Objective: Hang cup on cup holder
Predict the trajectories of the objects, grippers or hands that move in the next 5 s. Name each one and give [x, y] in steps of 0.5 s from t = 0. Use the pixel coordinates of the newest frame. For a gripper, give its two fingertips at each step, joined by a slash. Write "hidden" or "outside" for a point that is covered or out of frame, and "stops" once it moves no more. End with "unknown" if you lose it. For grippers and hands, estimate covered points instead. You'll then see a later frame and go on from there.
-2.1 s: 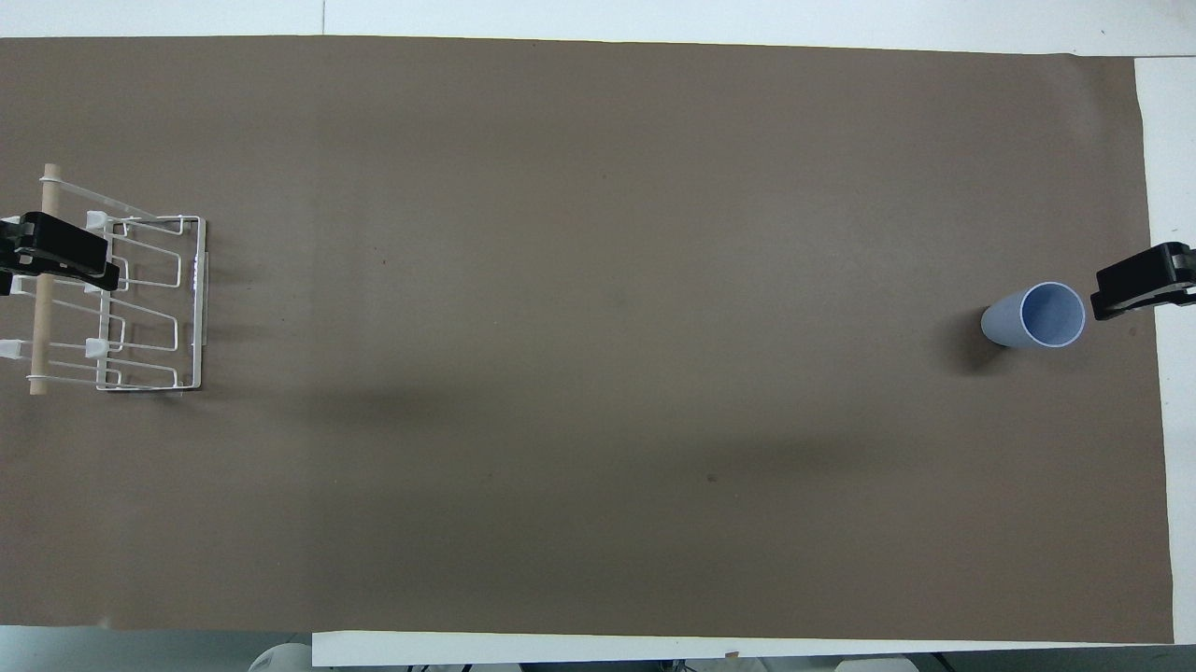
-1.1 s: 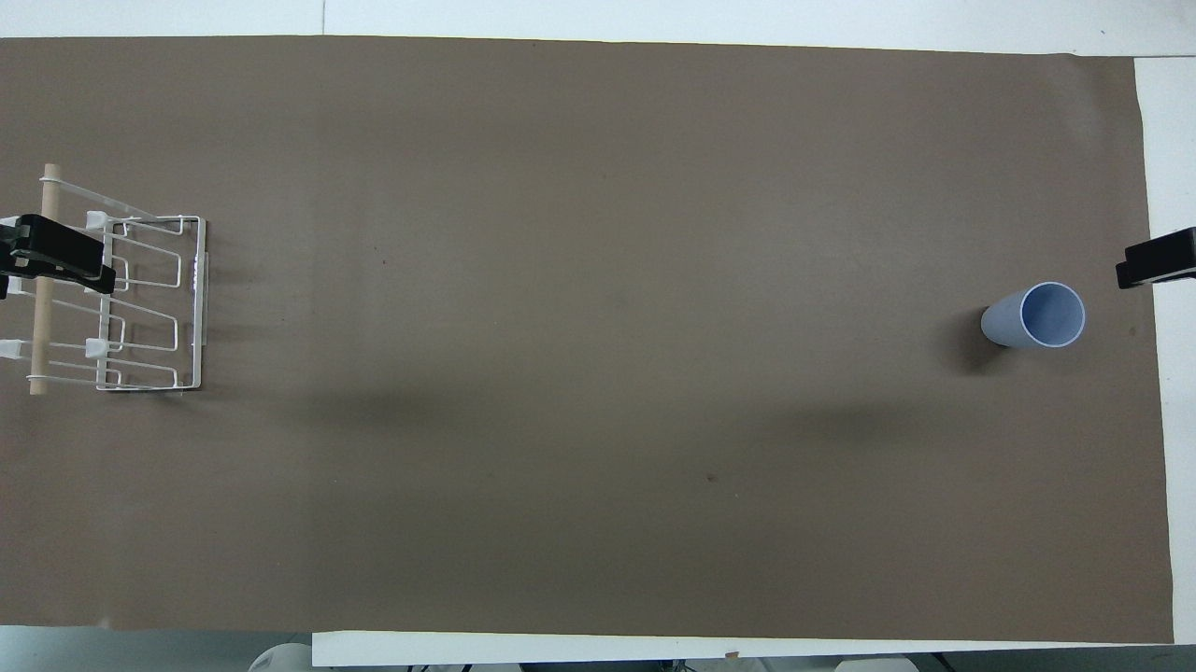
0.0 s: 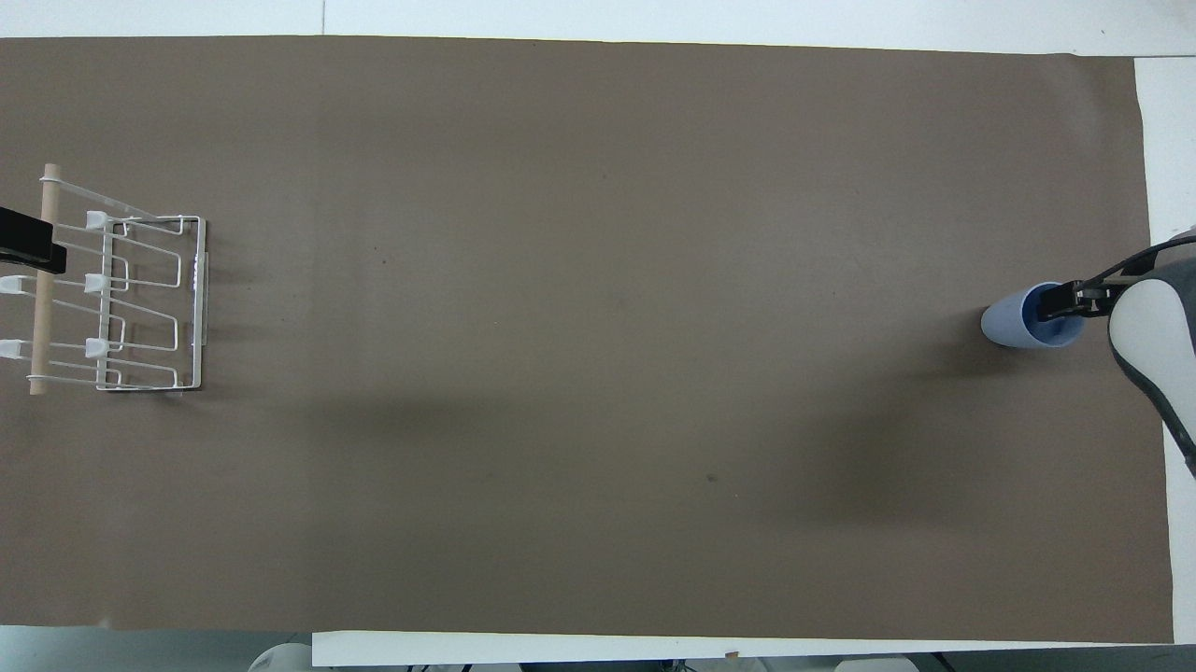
light blue cup: [1033, 317] [1031, 318] [1028, 325] [1031, 320] [925, 308] [719, 265] [592, 276] [548, 292] stops
robot's left gripper: [50, 260]/outside [50, 261]/outside [51, 263]/outside [51, 284]/outside [41, 296]/outside [62, 280]/outside [196, 228]/[149, 325] [390, 256]/[378, 361] [479, 255]/[476, 359] [530, 241]/[532, 340] [558, 257]/[557, 337]
robot's right gripper: [1111, 311]/[1044, 310] [1092, 326]/[1036, 329] [1069, 324]/[1049, 326] [1062, 316]/[1058, 316] [963, 315]/[960, 315] [744, 277]/[742, 275] [614, 307]/[612, 304] [568, 327]/[566, 324] stops

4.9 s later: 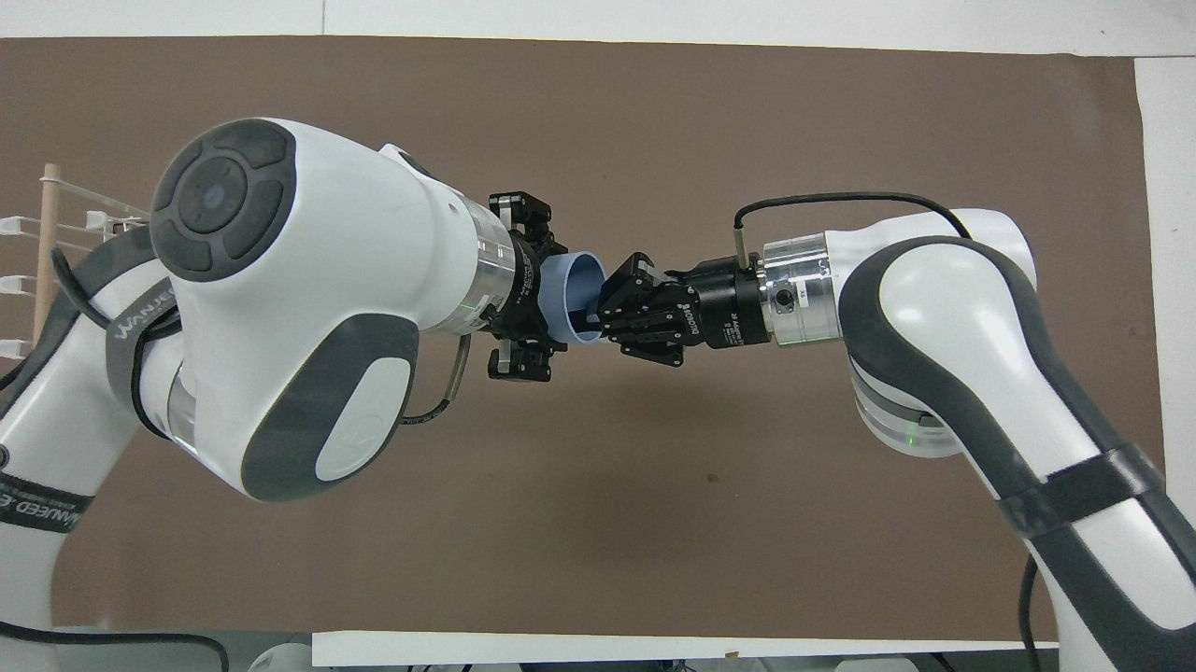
light blue cup: [540, 297] [544, 295] [545, 302] [497, 306] hidden [165, 216] [80, 172] [62, 170] [69, 182] [112, 217] [131, 236]
robot's left gripper: [555, 254]/[556, 339] [559, 258]/[559, 337] [564, 264]/[562, 342] [417, 265]/[396, 335] [282, 256]/[252, 313] [165, 192]/[138, 254] [83, 149]/[54, 214] [69, 151]/[37, 210] [77, 165]/[47, 222] [85, 169]/[53, 227] [82, 160]/[48, 229]
robot's right gripper: [574, 327]/[571, 324] [576, 327]/[572, 321] [645, 329]/[612, 280] [888, 299]/[825, 273] [1163, 284]/[1055, 277] [1193, 274]/[1080, 278] outside/[1094, 297] stops

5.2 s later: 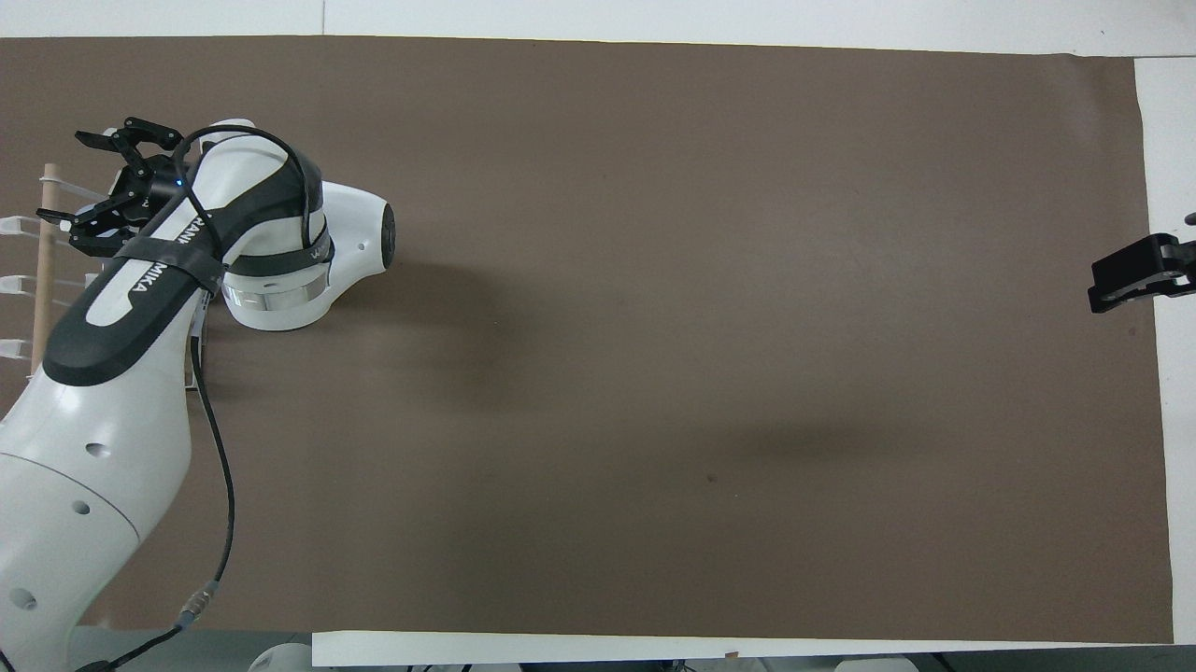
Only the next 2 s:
robot's left gripper: [71, 141]/[39, 213] [22, 136]/outside outside [94, 260]/outside [145, 249]/[41, 252]

